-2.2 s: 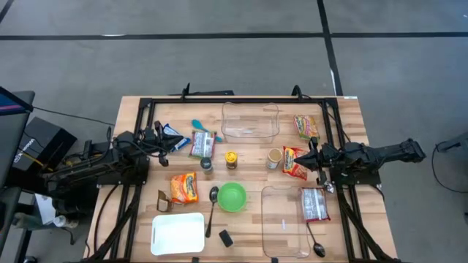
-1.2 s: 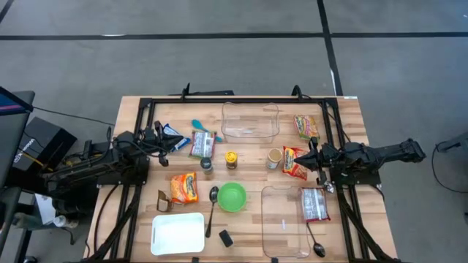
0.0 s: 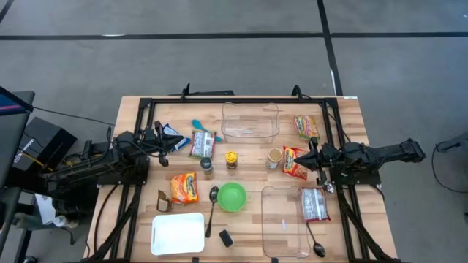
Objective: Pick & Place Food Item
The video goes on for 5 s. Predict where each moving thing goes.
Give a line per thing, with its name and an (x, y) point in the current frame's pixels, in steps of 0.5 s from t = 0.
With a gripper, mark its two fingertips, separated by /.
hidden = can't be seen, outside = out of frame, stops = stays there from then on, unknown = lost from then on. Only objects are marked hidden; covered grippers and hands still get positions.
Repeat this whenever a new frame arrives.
robot's right gripper: (293, 160)/(293, 160) (293, 160)/(293, 160) (295, 158)/(295, 158) (299, 154)/(299, 154) (300, 136)/(300, 136) (317, 106)/(317, 106) (324, 101)/(324, 101) (307, 118)/(307, 118) (306, 118)/(306, 118) (316, 111)/(316, 111) (321, 107)/(321, 107)

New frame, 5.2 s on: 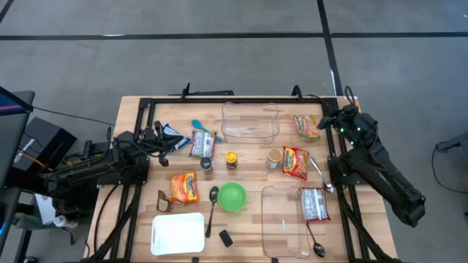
robot's right gripper: (324, 104)/(324, 104) (318, 106)/(318, 106) (306, 118)/(306, 118) (299, 128)/(299, 128) (300, 130)/(300, 130) (297, 132)/(304, 129) (298, 131)/(304, 128) (297, 134)/(303, 131) (299, 134)/(303, 131) (300, 133)/(302, 132) (305, 133)/(305, 133)

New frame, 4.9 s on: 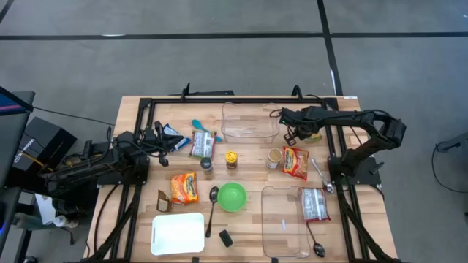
green and yellow noodle packet: (308, 129) (307, 129) (306, 119) (299, 115) (285, 112) (272, 112) (268, 117) (270, 119) (271, 120) stops
robot's right gripper: (303, 133)/(304, 133) (305, 126)/(305, 126) (309, 118)/(309, 118) (302, 113)/(302, 113) (283, 103)/(283, 103) (272, 110)/(272, 110) (269, 113)/(269, 113) (271, 118)/(271, 118) (274, 122)/(274, 122) stops

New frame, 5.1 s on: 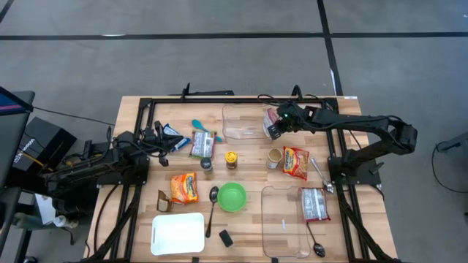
green and yellow noodle packet: (272, 122) (273, 123) (254, 127) stops
robot's right gripper: (274, 124)/(278, 122) (279, 125)/(282, 123) (280, 127)/(284, 124) (281, 126)/(285, 124) (289, 132)/(292, 129) (292, 144)/(295, 141) (286, 154)/(289, 150) (278, 156)/(280, 152) (271, 156)/(273, 152) (274, 155)/(276, 150) (272, 155)/(278, 144)

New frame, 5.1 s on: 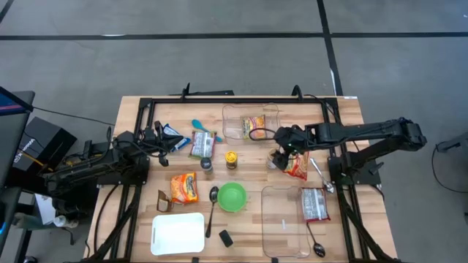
spice jar with tan lid: (273, 159) (273, 159) (273, 159) (273, 159) (273, 159) (273, 159) (273, 159) (273, 158) (272, 157) (267, 159) (273, 175)
robot's right gripper: (272, 155)/(278, 144) (271, 155)/(278, 144) (270, 156)/(279, 142) (270, 159)/(278, 144) (269, 160)/(278, 145) (269, 164)/(276, 149) (270, 162)/(276, 151) (270, 162)/(276, 151) (269, 161)/(275, 150) (265, 164)/(270, 151) (272, 179)/(276, 164)

